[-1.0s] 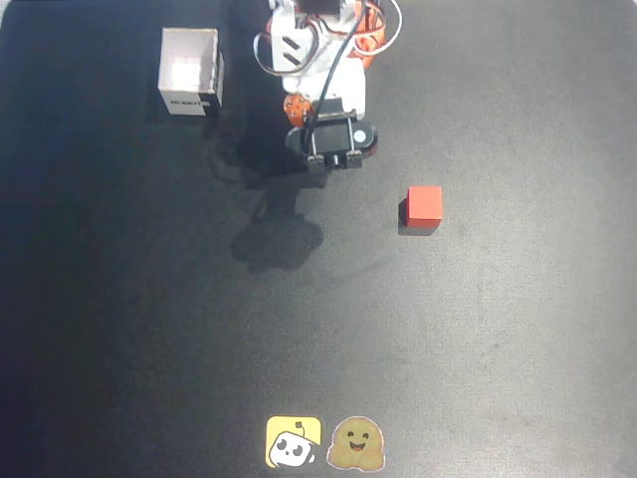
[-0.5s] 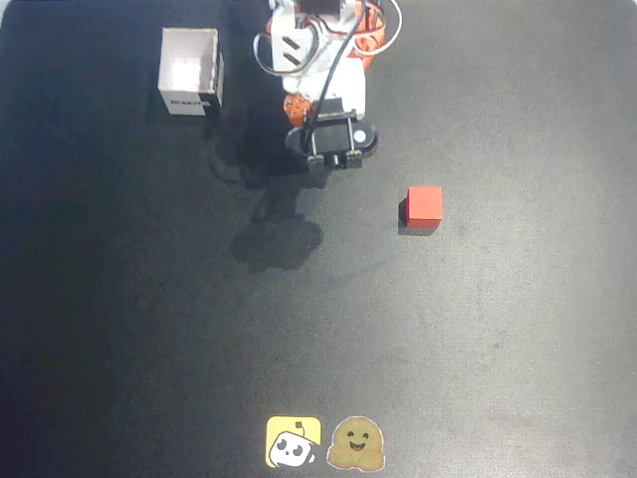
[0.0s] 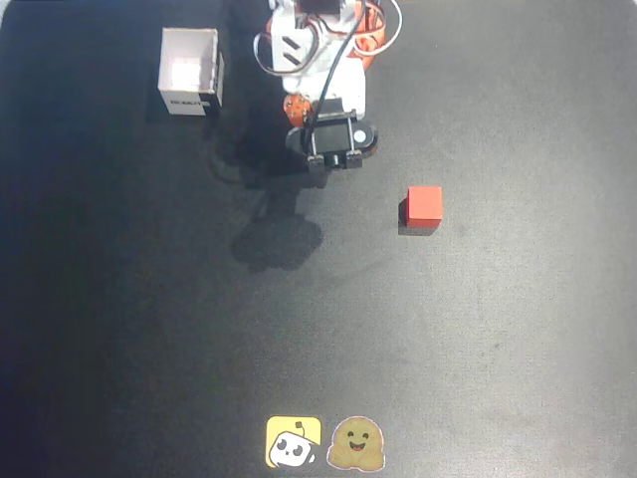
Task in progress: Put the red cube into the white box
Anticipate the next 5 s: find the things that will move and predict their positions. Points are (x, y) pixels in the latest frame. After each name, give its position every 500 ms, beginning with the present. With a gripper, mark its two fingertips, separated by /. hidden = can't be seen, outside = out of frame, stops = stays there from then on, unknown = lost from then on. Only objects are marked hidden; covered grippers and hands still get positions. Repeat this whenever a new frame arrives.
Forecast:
red cube: (424, 206) (424, 206) (424, 206) (424, 206) hidden hidden hidden (424, 206) (422, 205) (412, 198) (283, 170)
gripper: (330, 164)/(330, 164) (330, 164)/(330, 164) (337, 175)/(337, 175) (398, 219)/(378, 221) (449, 268)/(411, 271) (441, 282)/(403, 285) (443, 231)/(405, 233) (449, 217)/(412, 220) (444, 212)/(418, 214) (437, 213)/(417, 213) (291, 179)/(274, 170)

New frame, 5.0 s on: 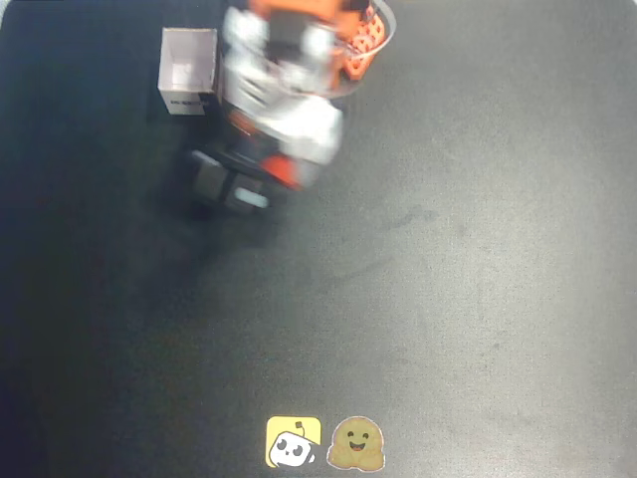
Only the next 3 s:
red cube: (283, 170) (225, 88) (192, 44) (194, 59) (195, 75) (196, 81) (196, 81)
gripper: (291, 179)/(274, 170) (185, 69)/(178, 52) (197, 57)/(188, 32) (172, 73)/(171, 71) (241, 191)/(240, 191) (326, 196)/(326, 196) (324, 166)/(324, 166)

